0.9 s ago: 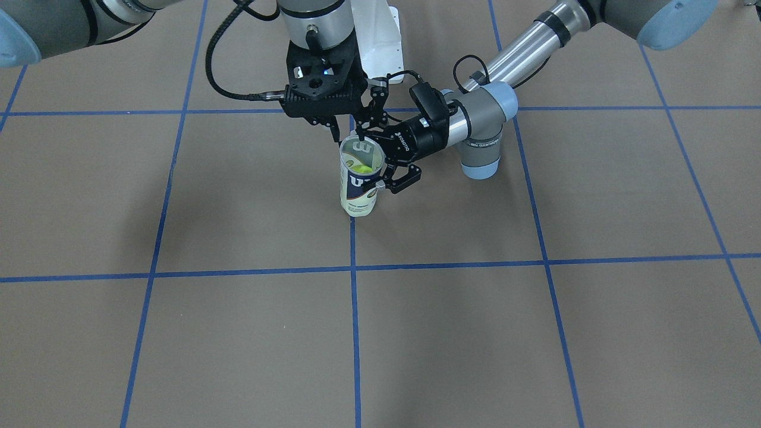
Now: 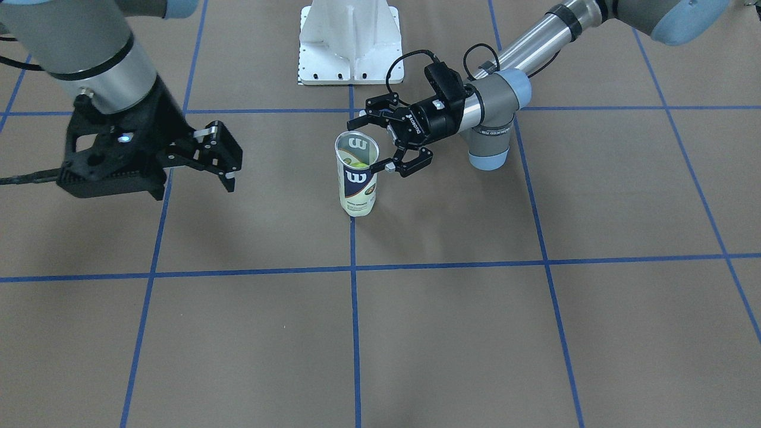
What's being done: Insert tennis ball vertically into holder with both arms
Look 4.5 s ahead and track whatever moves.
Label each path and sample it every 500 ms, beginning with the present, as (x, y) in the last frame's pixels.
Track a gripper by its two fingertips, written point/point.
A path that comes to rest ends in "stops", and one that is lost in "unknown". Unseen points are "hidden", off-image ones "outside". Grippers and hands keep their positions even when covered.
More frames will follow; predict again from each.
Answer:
robot's left gripper: (370, 168)/(348, 129) (405, 159)/(379, 120) (509, 189)/(471, 152) (683, 239)/(629, 201) outside/(760, 208) outside outside outside stops
robot's right gripper: (230, 193)/(165, 200) (85, 227)/(13, 240) outside outside outside stops

